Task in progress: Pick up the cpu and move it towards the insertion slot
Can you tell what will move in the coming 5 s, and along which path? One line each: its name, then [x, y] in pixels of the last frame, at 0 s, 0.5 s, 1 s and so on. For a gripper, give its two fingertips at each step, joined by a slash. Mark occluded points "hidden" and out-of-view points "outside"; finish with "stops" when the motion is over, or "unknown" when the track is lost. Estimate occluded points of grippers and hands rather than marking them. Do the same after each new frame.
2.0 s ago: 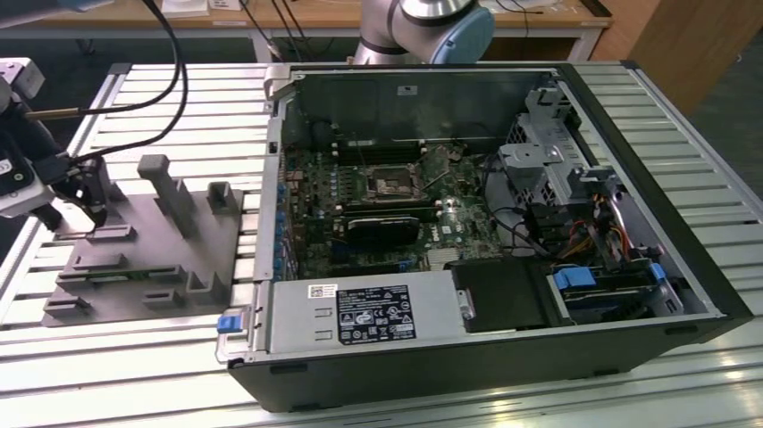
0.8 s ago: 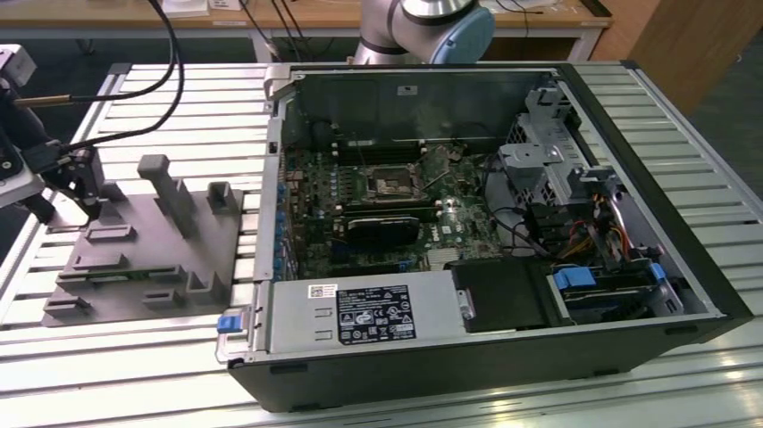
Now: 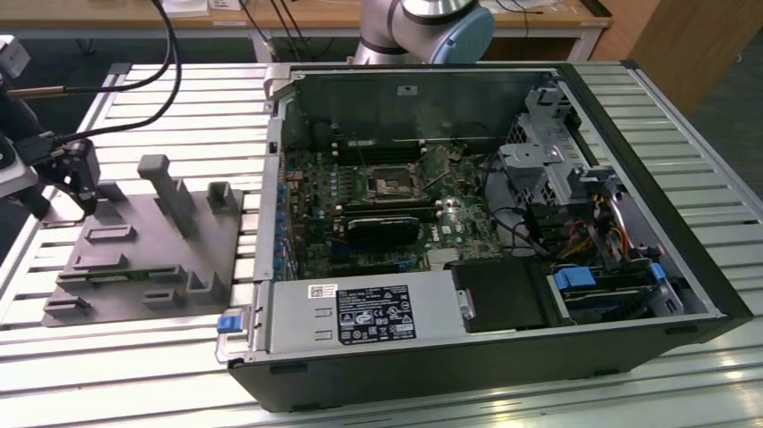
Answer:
silver square CPU: [62, 209] [58, 205] [54, 201] [50, 197] [46, 193] [41, 188] [35, 182] [30, 176] [24, 170] [19, 163] [13, 157]
gripper: [92, 219]/[52, 222] [90, 216]/[49, 220] [87, 213]/[46, 217] [83, 209]/[41, 212] [78, 203]/[35, 207] [73, 198]/[29, 201] [68, 192]/[24, 195] [64, 187]/[18, 190] [58, 180]/[12, 183] [53, 174]/[6, 177] [47, 168]/outside

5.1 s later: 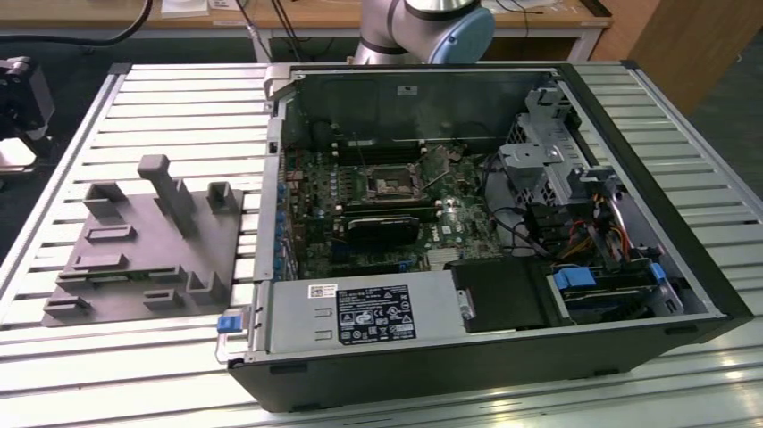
silver square CPU: [12, 156] [9, 148] [6, 140] [3, 132] [0, 124] [4, 121] [8, 119] [19, 118] [33, 117] [46, 117] [56, 116]
gripper: [47, 167]/outside [41, 161]/outside [35, 152]/outside [28, 144]/outside [22, 135]/outside [26, 133]/outside [40, 133]/outside [55, 132]/[4, 135] [68, 132]/[17, 134] [80, 131]/[30, 134] [93, 131]/[43, 133]

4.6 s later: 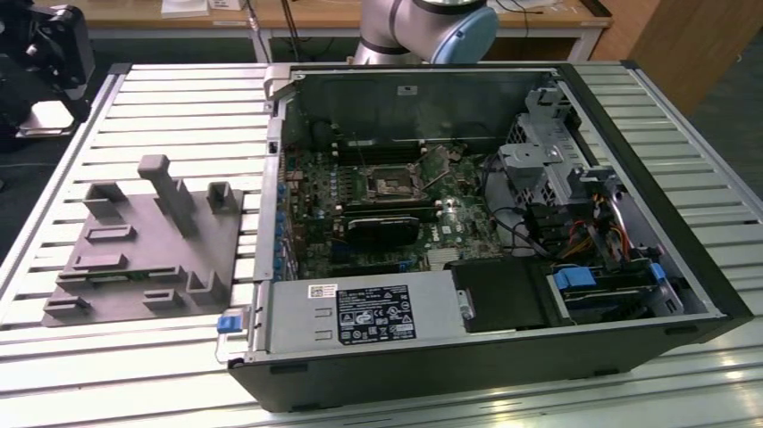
silver square CPU: [49, 117] [58, 116] [67, 115] [76, 115] [85, 114] [94, 113] [104, 110] [114, 108] [124, 105] [135, 103] [145, 101]
gripper: [83, 131]/[32, 134] [95, 131]/[45, 133] [103, 130]/[53, 133] [110, 130]/[61, 132] [120, 129]/[71, 131] [128, 126]/[80, 129] [138, 124]/[90, 126] [147, 120]/[99, 122] [156, 117]/[109, 120] [165, 116]/[119, 118] [175, 114]/[129, 116]

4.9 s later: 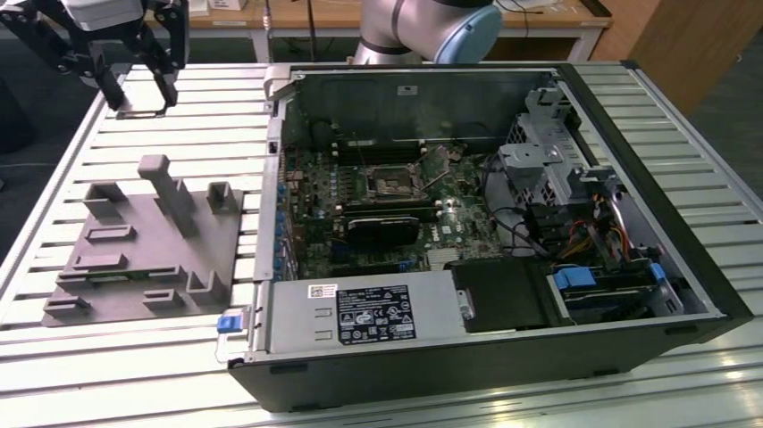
silver square CPU: [143, 101] [153, 99] [164, 97] [174, 95] [183, 93] [193, 90] [203, 88] [213, 85] [221, 84] [230, 81] [238, 79]
gripper: [173, 114]/[127, 116] [182, 113]/[136, 115] [193, 110]/[148, 112] [203, 107]/[159, 109] [214, 105]/[170, 107] [222, 103]/[178, 105] [230, 101]/[187, 103] [239, 99]/[196, 100] [247, 96]/[205, 98] [255, 94]/[213, 95] [263, 92]/[221, 93]

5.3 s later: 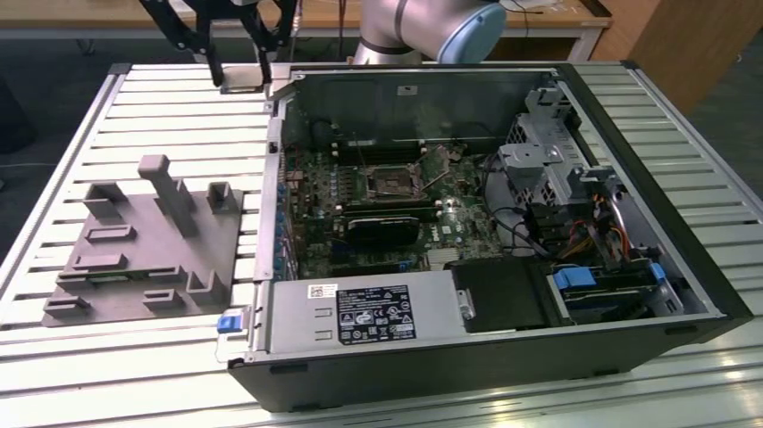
silver square CPU: [242, 78] [251, 77] [260, 75] [268, 73] [276, 70] [283, 68] [290, 66] [303, 65] [318, 63] [334, 62] [343, 63]
gripper: [267, 90]/[226, 92] [275, 89]/[234, 90] [282, 87]/[242, 88] [289, 85]/[249, 86] [296, 83]/[256, 84] [303, 81]/[264, 82] [312, 78]/[273, 79] [323, 74]/[285, 75] [338, 73]/[300, 74] [352, 73]/[315, 74] [359, 75]/[322, 76]

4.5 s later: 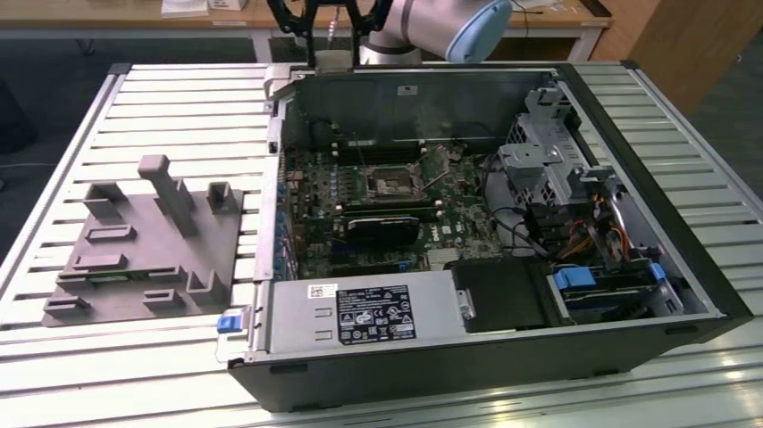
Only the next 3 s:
silver square CPU: [334, 62] [343, 63] [351, 64] [360, 65] [381, 66] [396, 67] [408, 67]
gripper: [352, 73]/[315, 74] [359, 75]/[322, 76] [367, 76]/[330, 78] [381, 77]/[344, 78] [400, 77]/[363, 79] [413, 78]/[377, 79] [424, 78]/[388, 80]

